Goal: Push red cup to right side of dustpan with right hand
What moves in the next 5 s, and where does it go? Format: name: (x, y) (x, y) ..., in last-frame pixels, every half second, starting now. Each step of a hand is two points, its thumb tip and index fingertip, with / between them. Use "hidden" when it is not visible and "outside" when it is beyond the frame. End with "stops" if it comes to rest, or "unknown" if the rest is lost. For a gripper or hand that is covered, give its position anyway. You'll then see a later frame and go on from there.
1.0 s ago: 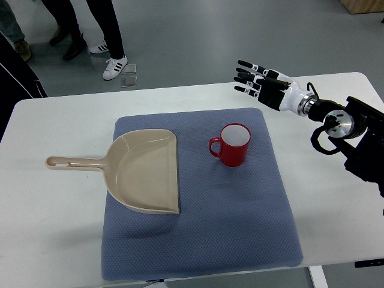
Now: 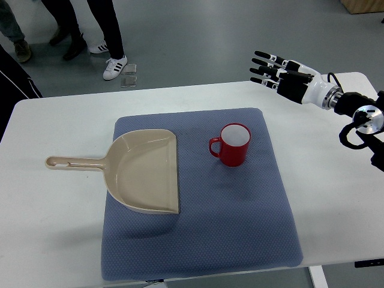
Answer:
red cup: (232, 145) (232, 145) (232, 145) (232, 145) (231, 145) (229, 147) (228, 147) (226, 148) (226, 149) (223, 151) (215, 155)
black and white robot hand: (280, 76)/(255, 53) (286, 91)/(285, 68) (281, 100)/(277, 71) (270, 122)/(264, 91) (254, 137)/(247, 108) (239, 146)/(231, 117) (230, 151)/(222, 121) (223, 154)/(217, 122) (220, 156)/(215, 124) (216, 161)/(212, 128) (206, 165)/(201, 133)

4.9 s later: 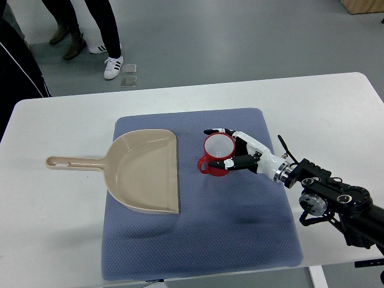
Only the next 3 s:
red cup: (217, 154) (206, 160) (196, 165) (192, 168) stops
black and white robot hand: (208, 164)/(203, 132) (198, 170)/(193, 137) (188, 175)/(183, 141) (186, 176)/(180, 142) (200, 170)/(191, 137) (218, 144)/(209, 111) (261, 106)/(239, 85)

